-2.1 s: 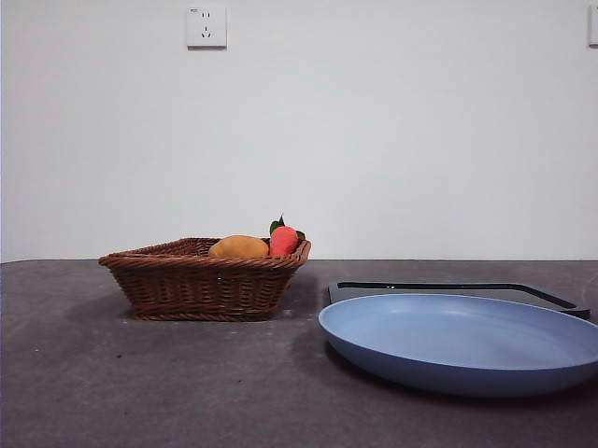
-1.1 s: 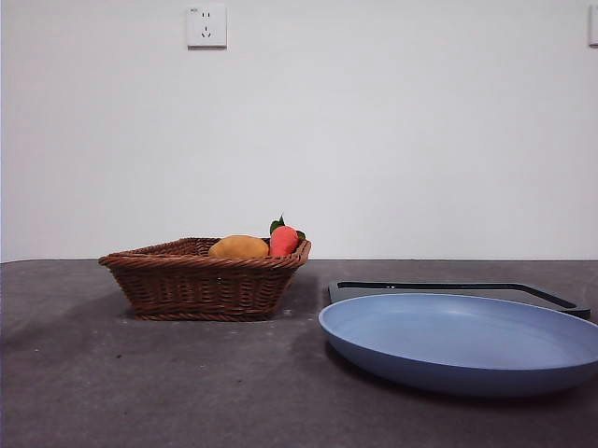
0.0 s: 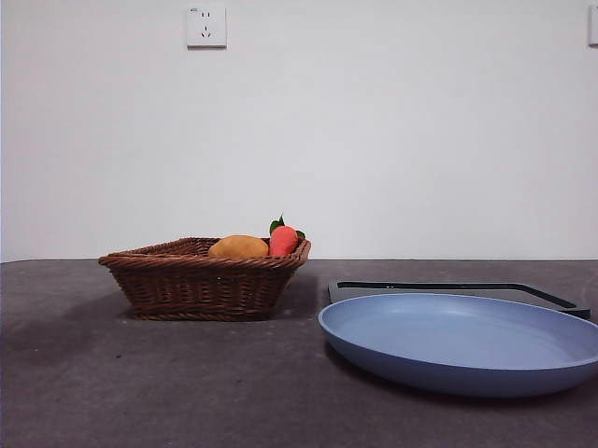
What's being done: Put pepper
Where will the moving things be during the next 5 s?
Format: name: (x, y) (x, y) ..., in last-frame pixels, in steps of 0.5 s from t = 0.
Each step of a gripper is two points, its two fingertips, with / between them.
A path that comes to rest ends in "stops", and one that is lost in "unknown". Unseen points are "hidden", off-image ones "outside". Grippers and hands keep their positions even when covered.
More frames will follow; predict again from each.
blue plate: (464, 343) (464, 343) (464, 343) (464, 343) (463, 343) (463, 284) (480, 136) (505, 65) (506, 62) (506, 63) (504, 68)
left gripper: outside outside outside outside outside outside (127, 134)/(175, 113) (194, 223)/(239, 219) (199, 270)/(242, 267) (202, 276)/(237, 274) (205, 259)/(231, 261)
right gripper: outside outside (554, 219)/(596, 227) (538, 307)/(585, 317) (546, 329)/(577, 336) (556, 273)/(568, 281) (561, 161)/(572, 171) outside outside outside outside

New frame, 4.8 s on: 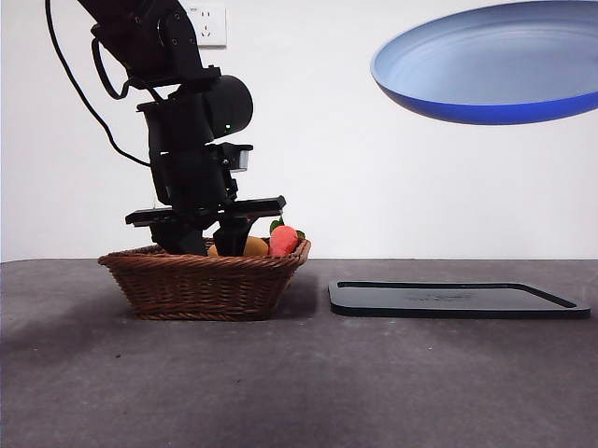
blue plate: (506, 63) (490, 96) (455, 164) (445, 207) (449, 210) (449, 208) (447, 227) (443, 261) (441, 282) stops
green pepper: hidden (244, 227) (340, 168) (395, 180) (400, 195) (400, 188) (406, 212) (410, 252) (414, 275) stops
left gripper: (206, 276)/(231, 274) (237, 224)/(265, 231) (328, 164)/(363, 174) (380, 179)/(417, 192) (388, 190)/(431, 204) (391, 152)/(435, 143) outside outside outside outside outside
right gripper: outside outside (533, 193)/(545, 202) (539, 199)/(551, 207) (547, 199)/(558, 209) (549, 201)/(559, 211) (540, 223)/(549, 234) (524, 261)/(532, 270) (517, 275)/(532, 285) (545, 180)/(571, 193) outside

